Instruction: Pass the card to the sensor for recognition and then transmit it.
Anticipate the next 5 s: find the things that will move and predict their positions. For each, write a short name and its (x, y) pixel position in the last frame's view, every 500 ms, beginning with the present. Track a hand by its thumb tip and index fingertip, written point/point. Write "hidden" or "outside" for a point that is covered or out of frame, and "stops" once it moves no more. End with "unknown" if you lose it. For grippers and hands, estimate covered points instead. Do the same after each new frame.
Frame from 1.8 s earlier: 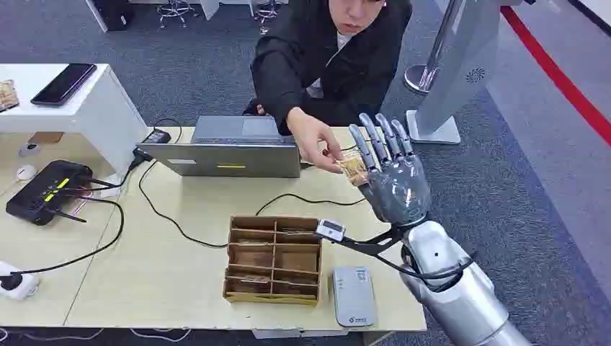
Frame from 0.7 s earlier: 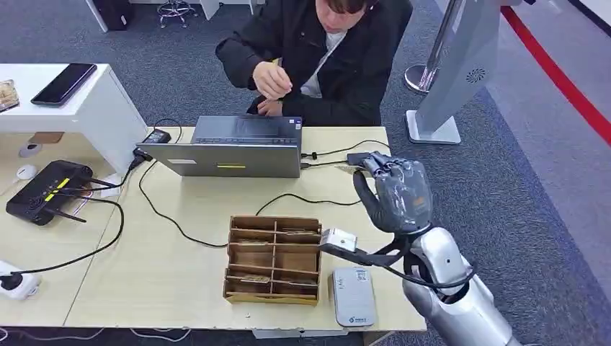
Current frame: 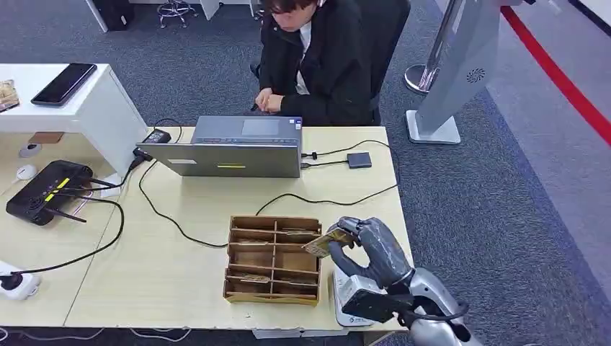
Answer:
gold printed card: (327, 243) (325, 288) (327, 304) (333, 305) (347, 292) (357, 289) (360, 285) (363, 281) stops
grey robot hand: (333, 246)/(333, 229) (332, 289)/(336, 268) (333, 304)/(340, 283) (339, 305)/(347, 285) (350, 294)/(359, 275) (362, 291)/(368, 271) (364, 288)/(369, 269) (366, 285)/(370, 266) stops
human hand on the left: (267, 103)/(263, 109) (268, 98)/(264, 103) (252, 101)/(247, 108) (245, 99)/(241, 105) (264, 101)/(258, 104) (264, 105)/(258, 108) (266, 104)/(261, 108) (269, 104)/(263, 108) (272, 104)/(266, 108) stops

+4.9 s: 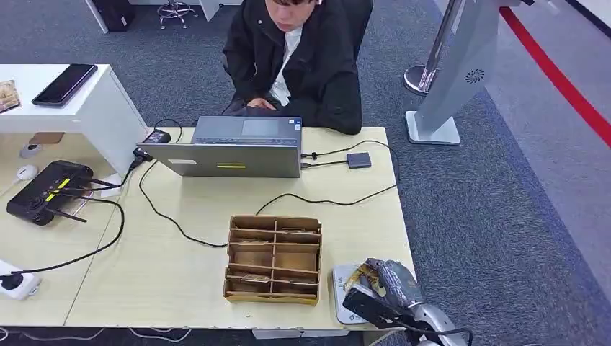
gold printed card: (362, 278) (362, 278) (361, 277) (359, 274) (358, 262) (358, 246) (361, 220) (364, 187) (360, 168) hidden hidden
grey robot hand: (365, 281)/(368, 262) (364, 280)/(367, 261) (363, 279)/(366, 260) (361, 276)/(365, 257) (360, 265)/(364, 247) (361, 249)/(365, 232) (365, 224)/(371, 206) (372, 193)/(375, 179) (367, 176)/(368, 164) (360, 182)/(354, 153) (349, 197)/(341, 141)
human hand on the right: outside outside outside outside (299, 70)/(289, 83) (351, 110)/(338, 131) (372, 157)/(368, 190) (372, 159)/(365, 194) (369, 153)/(359, 183) (360, 151)/(351, 174) (336, 136)/(328, 151)

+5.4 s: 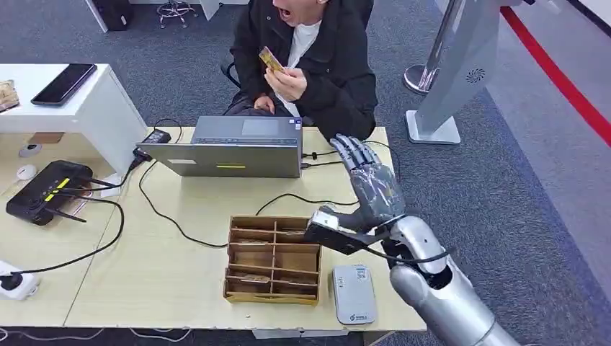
tan patterned cards: (5, 95) (5, 95) (5, 95) (5, 95) (21, 83) (40, 69) (57, 57) (129, 83) (184, 106) (171, 113) (160, 123)
grey robot hand: (323, 210)/(332, 141) (304, 194)/(305, 119) (320, 184)/(303, 119) (325, 193)/(312, 112) (323, 235)/(322, 144) (315, 263)/(323, 173) (302, 260)/(313, 184) (301, 257)/(296, 192) (300, 255)/(281, 199) stops
human hand on the left: (273, 109)/(265, 110) (261, 104)/(252, 107) (62, 58)/(40, 54) (24, 96)/(8, 92) (36, 86)/(20, 90) (55, 67)/(38, 77) (65, 53)/(47, 61) (132, 81)/(118, 83) (184, 104)/(172, 102) (176, 109)/(161, 107) (168, 128)/(152, 121)
human hand on the right: (284, 70)/(268, 71) (274, 54)/(263, 56) (278, 95)/(273, 100) (273, 98)/(268, 104) (272, 97)/(267, 103) (273, 96)/(267, 102) (274, 96)/(269, 101) stops

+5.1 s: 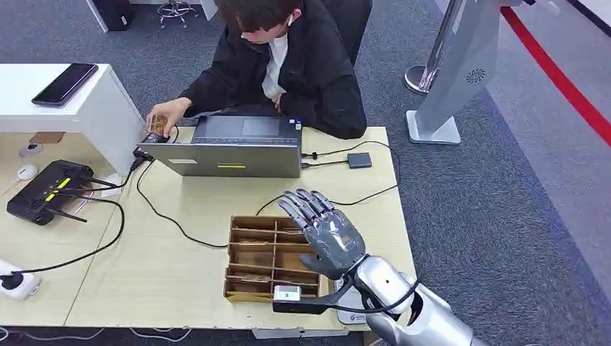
tan patterned cards: (158, 125) (170, 134) (193, 97) (200, 88) (208, 97) (216, 114) hidden hidden hidden (219, 112) hidden
grey robot hand: (303, 257)/(280, 202) (302, 256)/(281, 200) (303, 249)/(283, 198) (302, 248)/(285, 202) (304, 248)/(286, 204) (304, 249)/(287, 207) (304, 249)/(287, 208) (304, 249)/(288, 210) (304, 248)/(289, 213) stops
human hand on the left: (166, 133)/(150, 124) (176, 137)/(164, 135) (191, 101)/(181, 113) (195, 93)/(186, 102) (208, 100)/(199, 106) (224, 113)/(212, 116) (223, 114)/(213, 116) (225, 114)/(215, 116) (229, 114)/(219, 117) (221, 113)/(210, 116) (231, 114)/(221, 118)

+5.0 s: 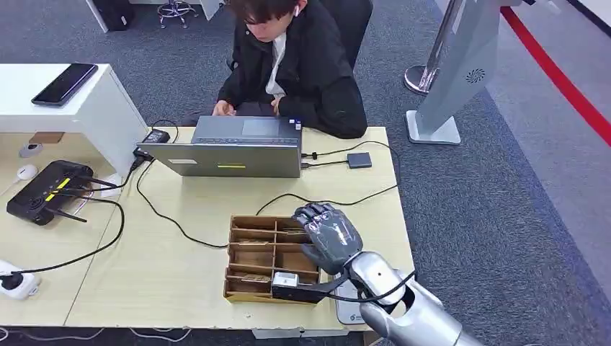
gold printed card: hidden hidden hidden hidden hidden hidden hidden (323, 153) (307, 153) (300, 131) (257, 75)
gold printed card: (298, 232) (298, 232) (298, 233) (297, 235) (288, 228) (282, 217) (284, 200) (291, 178) (302, 157) (302, 127) (257, 75)
grey robot hand: (304, 248)/(293, 216) (304, 246)/(296, 218) (304, 244)/(298, 221) (304, 239)/(299, 227) (298, 234)/(294, 222) (296, 226)/(293, 214) (299, 212)/(296, 200) (305, 191)/(303, 178) (314, 172)/(311, 155) (319, 162)/(316, 132) (304, 177)/(313, 112)
human hand on the left: (231, 114)/(221, 118) (235, 115)/(226, 118) (238, 115)/(229, 118) (234, 114)/(223, 118) (233, 114)/(222, 118) (237, 115)/(229, 119) stops
human hand on the right: (277, 98)/(271, 103) (279, 101)/(274, 106) (281, 103)/(277, 108) (280, 103)/(276, 108) (282, 103)/(278, 109) (273, 84)/(267, 85) (290, 92)/(276, 92) (322, 137)/(295, 145) (310, 137)/(283, 142) (305, 117)/(288, 111) (264, 73)/(255, 80)

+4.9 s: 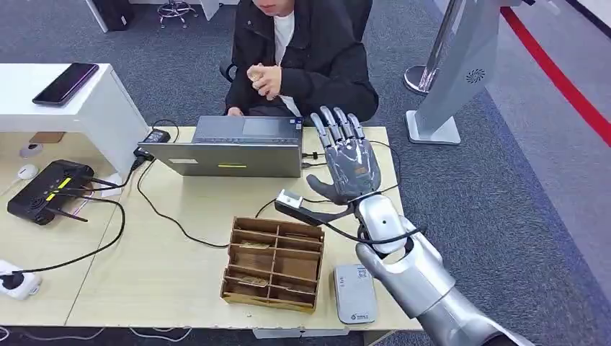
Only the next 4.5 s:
grey robot hand: (309, 178)/(313, 116) (284, 174)/(310, 98) (335, 183)/(332, 95) (386, 192)/(354, 91) (437, 201)/(376, 87) (441, 227)/(363, 129) (434, 241)/(370, 176) (455, 241)/(400, 189) (458, 244)/(406, 200) (452, 249)/(397, 203)
human hand on the left: (241, 115)/(234, 119) (240, 115)/(234, 119) (246, 114)/(238, 118) (252, 114)/(243, 117) (258, 114)/(247, 117) (255, 115)/(247, 118) (258, 115)/(251, 119) (257, 115)/(250, 119) (251, 115)/(245, 119) (251, 115)/(245, 119)
human hand on the right: (259, 67)/(248, 73) (287, 98)/(284, 108) (284, 99)/(279, 107) (280, 99)/(275, 107) stops

